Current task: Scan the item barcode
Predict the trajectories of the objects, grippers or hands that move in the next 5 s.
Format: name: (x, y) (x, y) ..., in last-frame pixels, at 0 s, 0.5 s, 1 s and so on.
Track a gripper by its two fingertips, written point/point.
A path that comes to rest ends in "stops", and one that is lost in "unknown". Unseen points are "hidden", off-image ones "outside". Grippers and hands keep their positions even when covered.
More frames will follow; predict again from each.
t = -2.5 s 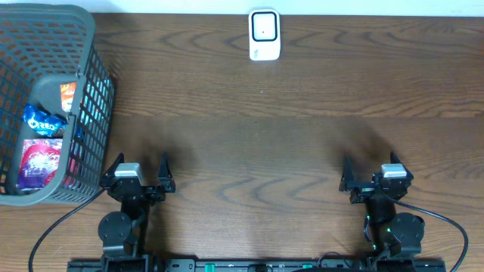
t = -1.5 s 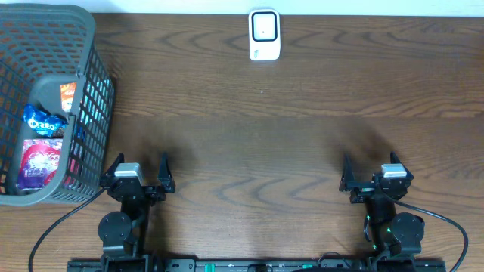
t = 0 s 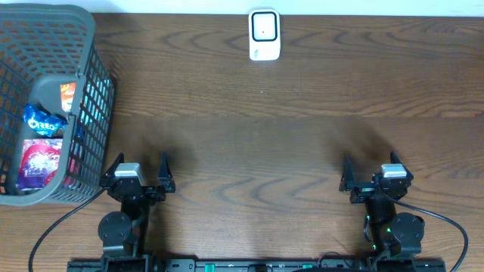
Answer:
pink and purple packet: (47, 164) (47, 164) (47, 164) (47, 164) (47, 164) (47, 164) (47, 164) (46, 162) (41, 138) (48, 79) (134, 101)
robot's left gripper: (124, 153)/(165, 154) (142, 151)/(179, 158) (155, 143)/(191, 164) (60, 98)/(114, 88) outside/(39, 49) outside/(21, 107) (39, 164)/(56, 138) (56, 159)/(57, 157) (19, 126)/(20, 123) (58, 57)/(60, 55) (223, 87)/(226, 88)

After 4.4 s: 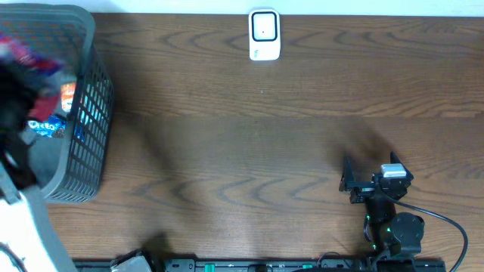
pink and purple packet: (30, 74) (117, 97) (203, 119) (237, 128) stops
blue Oreo packet: (51, 124) (51, 124) (51, 124) (51, 124) (51, 124) (51, 124) (51, 124) (51, 124) hidden (23, 101) (77, 38)
robot's left gripper: (22, 68)/(24, 66) (208, 79)/(211, 80) (237, 116)/(244, 118) (182, 60)/(219, 62) outside/(17, 86) (10, 157)/(24, 122) (25, 155)/(39, 125) (47, 134)/(64, 107) (64, 137)/(66, 135) (33, 114)/(35, 111) (87, 44)/(90, 42)

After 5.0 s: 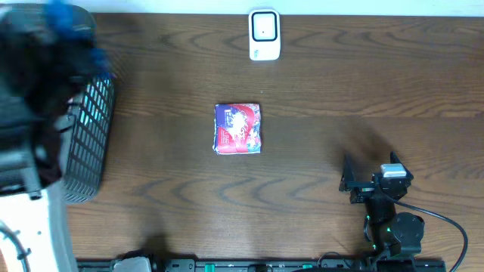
blue Oreo packet: (77, 38) (237, 57) (264, 95) (278, 108) stops
teal packet: (92, 103) (92, 103) (92, 103) (92, 103) (92, 103) (92, 103) (92, 106) (88, 109) (20, 42) (199, 38) hidden
robot's left gripper: (87, 44)/(90, 42) (239, 61)/(242, 61) (273, 101)/(276, 101) (246, 73)/(271, 70) (20, 61)/(43, 35) (39, 108)/(58, 86) (88, 115)/(104, 102) (95, 113)/(97, 112) (26, 64)/(27, 62) (191, 56)/(192, 56) (264, 87)/(266, 87)

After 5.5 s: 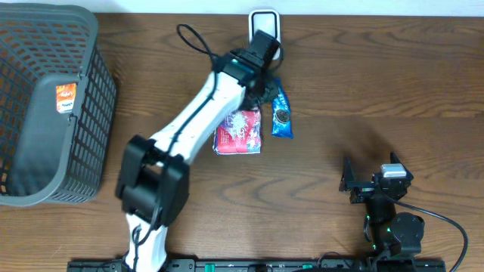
robot's left gripper: (257, 97)/(270, 92) (82, 40)/(103, 22) (12, 87)/(32, 69) (51, 101)/(71, 92) (63, 103)/(76, 97) (66, 96)/(67, 96) outside/(17, 29) (45, 91)/(73, 76) (58, 95)/(82, 85) (71, 97)/(73, 97) (35, 63)/(36, 63)

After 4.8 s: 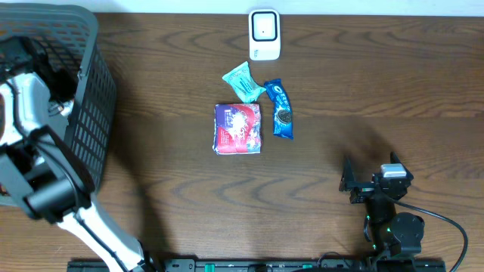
small orange packet: (66, 100) hidden hidden hidden (27, 160) (27, 160) (27, 160) (27, 160) hidden hidden (181, 30)
robot's left gripper: (63, 90)/(64, 89) (8, 14)/(10, 13) (91, 15)/(112, 7) outside/(14, 70) (6, 143)/(31, 124) (24, 149)/(44, 130) (22, 152)/(39, 133) (33, 153)/(35, 151) (31, 139)/(32, 138) (51, 42)/(53, 40) (213, 47)/(215, 47)

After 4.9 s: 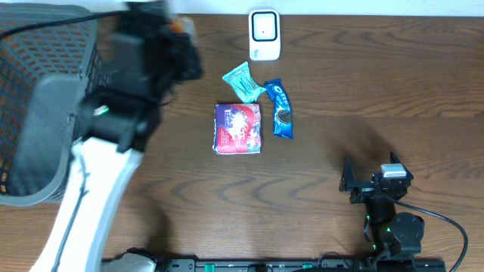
blue Oreo packet: (280, 109) (280, 109) (280, 109) (280, 109) (280, 109) (280, 109) (280, 109) (280, 109) (289, 110) (302, 114) (314, 118)
small orange packet: (181, 30) hidden (262, 100) (262, 100) (262, 100) (262, 100) (262, 100) (262, 100) (265, 103) (273, 109) (282, 114)
robot's left gripper: (190, 38)/(192, 38) (256, 82)/(261, 83) (227, 79)/(260, 84) (134, 104)/(172, 88) (130, 107)/(168, 90) stops
robot's right gripper: (346, 156)/(388, 153) (346, 156)/(388, 153) (346, 156)/(388, 153) (346, 156)/(388, 153) (343, 153)/(384, 146) (336, 158)/(374, 134) (309, 93)/(336, 87) (284, 106)/(301, 107) (285, 122)/(293, 122) (308, 110)/(334, 111) (306, 107)/(324, 105)

